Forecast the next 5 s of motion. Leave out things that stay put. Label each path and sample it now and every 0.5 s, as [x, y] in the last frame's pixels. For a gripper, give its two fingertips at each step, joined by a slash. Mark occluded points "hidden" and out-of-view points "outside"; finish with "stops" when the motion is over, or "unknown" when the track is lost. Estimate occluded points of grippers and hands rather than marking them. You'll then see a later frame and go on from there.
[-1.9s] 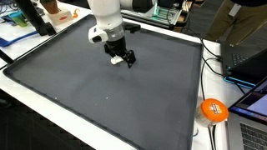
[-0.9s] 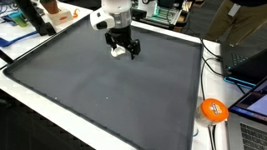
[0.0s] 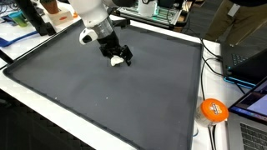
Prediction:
white dough lump: [117, 60] [118, 54] [122, 55] [127, 56] [124, 57] [119, 59] [116, 61] [119, 63] stops
gripper: [115, 62]/[129, 65] [115, 56]/[130, 58] [120, 54]/[137, 54] [123, 56]/[140, 54] [119, 64]/[133, 62] [107, 63]/[121, 64] [110, 55]/[127, 56] [108, 50]/[125, 52] [106, 37]/[124, 45] [108, 29]/[127, 38] [105, 33]/[123, 42]

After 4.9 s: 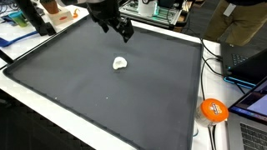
gripper: [107, 31]/[125, 41] [101, 41]/[119, 48] [109, 51]/[126, 56] [113, 54]/[130, 60] [115, 54]/[131, 60] [113, 55]/[130, 62] [114, 55]/[130, 62] [117, 57]/[133, 64] [116, 56]/[132, 63] [112, 51]/[129, 61] [109, 57]/[127, 67]

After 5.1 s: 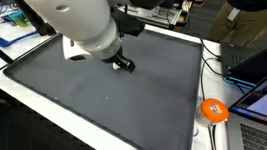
gripper: [109, 57]/[127, 68] [108, 56]/[125, 68] [107, 57]/[124, 69] [105, 62]/[121, 74] [110, 46]/[127, 57] [110, 46]/[127, 57] [111, 54]/[126, 66] [111, 44]/[124, 57] [112, 45]/[126, 57] [114, 50]/[126, 61] [113, 49]/[126, 59]

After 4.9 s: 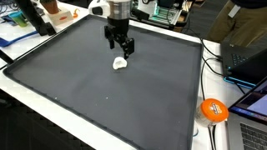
gripper: [113, 49]/[126, 58] [113, 51]/[126, 59] [110, 46]/[124, 53] [110, 46]/[125, 52] [104, 46]/[119, 53] [120, 47]/[136, 52] [120, 48]/[136, 53] [123, 47]/[140, 52] [124, 48]/[139, 55] [124, 51]/[140, 59] [124, 54]/[140, 61]

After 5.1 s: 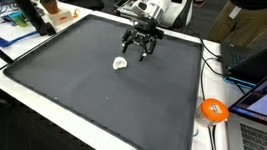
gripper: [125, 54]/[141, 61] [123, 46]/[139, 52] [116, 43]/[130, 47] [119, 25]/[138, 31] [120, 15]/[141, 22] [115, 28]/[135, 32] [114, 33]/[132, 37] [117, 48]/[133, 47] [111, 55]/[125, 53] [114, 61]/[126, 59] [115, 62]/[124, 61]

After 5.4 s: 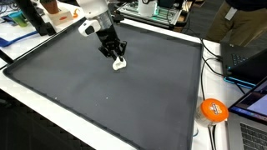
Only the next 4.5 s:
white dough lump: [119, 63] [117, 61] [115, 59] [113, 56] [115, 52] [117, 55] [118, 58] [116, 55] [112, 52] [115, 55]
gripper: [117, 62]/[122, 61] [106, 50]/[107, 50] [111, 51]/[112, 51] [108, 55]/[116, 56] [104, 49]/[120, 52] [102, 47]/[118, 51] [105, 55]/[121, 58] [101, 50]/[117, 54] [94, 44]/[111, 50] [102, 51]/[119, 56]

